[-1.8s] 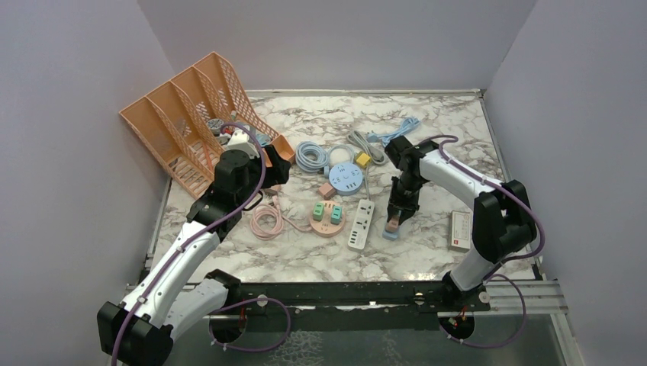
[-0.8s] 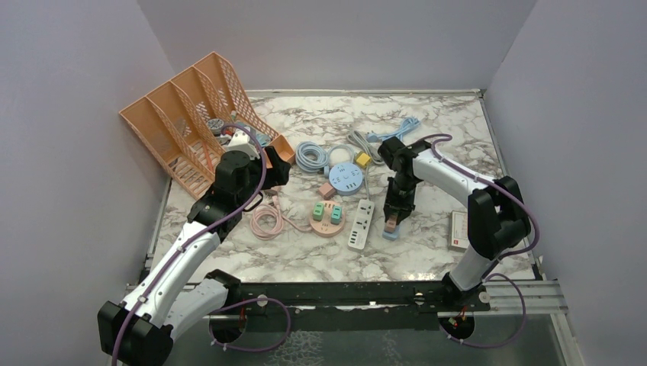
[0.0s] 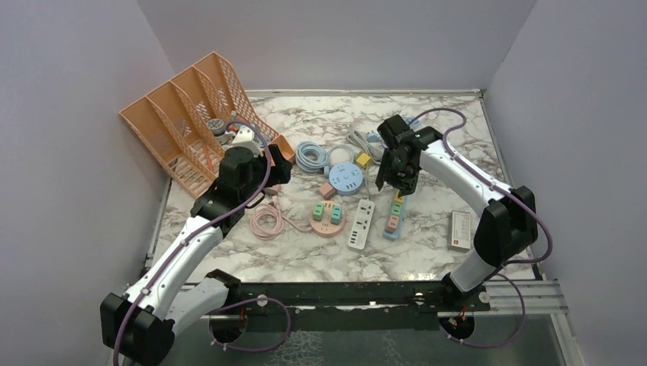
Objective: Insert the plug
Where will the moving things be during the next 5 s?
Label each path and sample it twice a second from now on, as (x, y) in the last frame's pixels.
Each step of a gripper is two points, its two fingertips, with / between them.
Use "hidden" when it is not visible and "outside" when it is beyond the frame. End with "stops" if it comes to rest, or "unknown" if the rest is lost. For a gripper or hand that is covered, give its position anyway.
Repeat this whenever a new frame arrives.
yellow plug: (363, 160) (363, 160) (363, 160) (363, 160) (362, 165) (362, 176) (349, 172) (344, 167) (341, 164) (343, 154) (347, 140)
robot's left gripper: (267, 165)/(290, 163) (269, 161)/(293, 159) (273, 161)/(297, 159) (274, 161)/(298, 160) (278, 164)/(303, 162) (308, 169)/(329, 168) (336, 170)/(348, 169) (332, 170)/(343, 168) (335, 163)/(340, 162) (340, 155)/(343, 154) (344, 145)/(347, 144)
robot's right gripper: (381, 189)/(399, 194) (374, 175)/(389, 178) (354, 157)/(372, 162) (357, 155)/(371, 162) (361, 159)/(372, 164) (357, 171)/(368, 177) (340, 163)/(349, 169) (335, 161)/(343, 167) (333, 157)/(340, 164) (340, 150)/(346, 159) (350, 140)/(350, 146)

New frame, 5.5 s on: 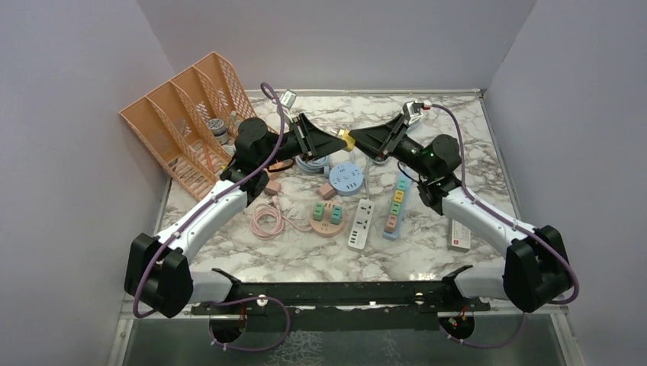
yellow plug: (346, 141) (347, 141) (350, 133) (359, 156) (361, 163) (362, 168) stops
robot's left gripper: (344, 144)/(346, 142) (343, 145)/(346, 142) (304, 154)/(323, 150) (288, 158)/(310, 157) stops
robot's right gripper: (350, 133)/(348, 138) (345, 139)/(344, 141) (350, 133)/(354, 136) (367, 163)/(373, 163) (356, 162)/(362, 160) (357, 167)/(363, 165) stops

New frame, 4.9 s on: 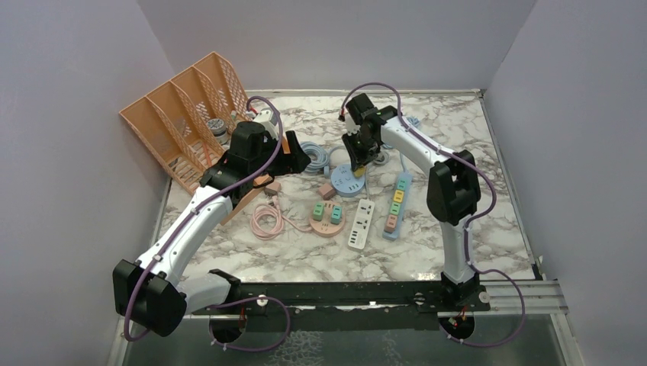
robot's left gripper: (287, 160)/(310, 159) (288, 161)/(310, 160) (288, 161)/(310, 160) (288, 161)/(310, 160) (288, 162)/(310, 160) (288, 162)/(310, 160) (289, 171)/(309, 170) (291, 185)/(313, 184) (314, 192)/(336, 198) (317, 190)/(336, 197) (320, 189)/(333, 193)
robot's right gripper: (355, 169)/(360, 167) (358, 168)/(364, 165) (354, 172)/(360, 170) (352, 172)/(358, 169) (351, 171)/(360, 168) (355, 171)/(359, 169) (354, 172)/(361, 169) (345, 157)/(361, 154) (350, 169)/(367, 168) stops

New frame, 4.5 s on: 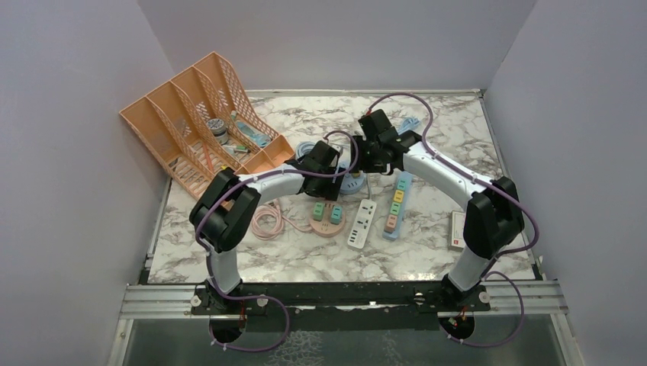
pink plug: hidden hidden hidden (329, 158) hidden hidden (337, 144) (341, 150) (339, 156) (331, 154) (330, 157)
robot's left gripper: (318, 190)/(336, 196) (320, 188)/(333, 192) (309, 162)/(322, 165) (322, 153)/(332, 161) (326, 154)/(333, 166) (314, 142)/(333, 162) (312, 127)/(330, 141) (331, 145)/(336, 150) (336, 151)/(337, 152) (332, 153)/(335, 153) (329, 157)/(335, 156)
robot's right gripper: (351, 171)/(366, 171) (351, 171)/(364, 171) (339, 166)/(351, 165) (329, 148)/(339, 151) (325, 159)/(329, 159) (326, 153)/(329, 153) (341, 141)/(343, 140) (346, 148)/(345, 144) (343, 153)/(341, 151) (338, 141)/(342, 137) (385, 131)/(398, 136)

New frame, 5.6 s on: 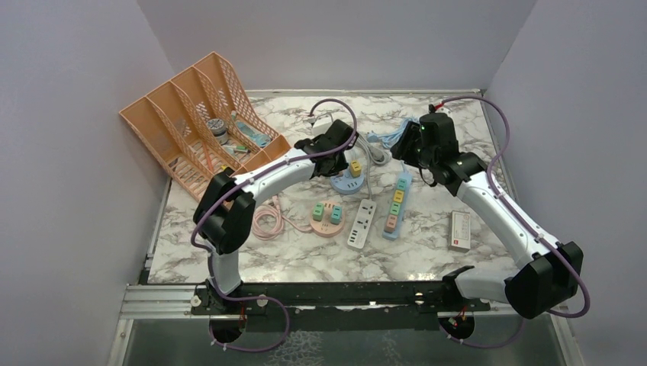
robot's left gripper: (334, 166)/(340, 164) (335, 171)/(341, 169) (335, 169)/(341, 167) (333, 165)/(339, 163) (335, 171)/(341, 169) (337, 174)/(343, 171) (339, 175)/(345, 173) (337, 177)/(343, 175) (337, 180)/(343, 178) (327, 189)/(346, 183) (305, 176)/(328, 172)
robot's right gripper: (393, 148)/(407, 153) (393, 154)/(407, 158) (393, 156)/(407, 160) (393, 157)/(407, 160) (393, 160)/(406, 164) (392, 161)/(406, 165) (401, 165)/(414, 170) stops

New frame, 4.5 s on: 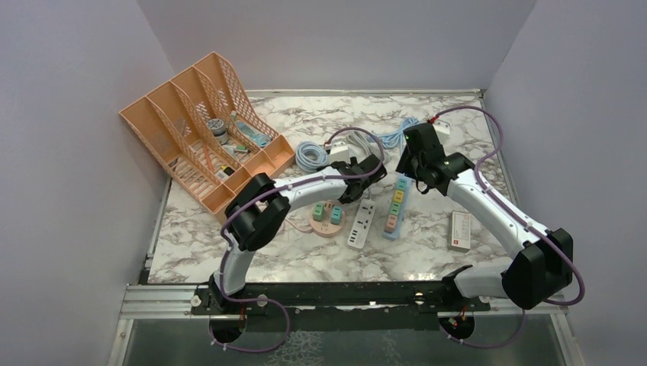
pink plug: hidden hidden hidden hidden hidden hidden (340, 181) (341, 184) (341, 184) (339, 186) (356, 193)
robot's left gripper: (327, 189)/(346, 183) (306, 176)/(329, 172) (268, 189)/(293, 187) (264, 192)/(288, 188) (268, 189)/(282, 188) (289, 168)/(302, 168) (324, 173)/(336, 177) (331, 175)/(340, 183) (331, 178)/(338, 188) (332, 180)/(340, 191) (315, 162)/(337, 179)
robot's right gripper: (402, 165)/(416, 170) (402, 165)/(416, 170) (400, 165)/(413, 170) (398, 164)/(411, 169) (395, 165)/(407, 169) (359, 165)/(372, 165) (343, 176)/(353, 175) (340, 179)/(348, 182) (338, 178)/(347, 181) (336, 182)/(339, 185) (353, 180)/(358, 182)

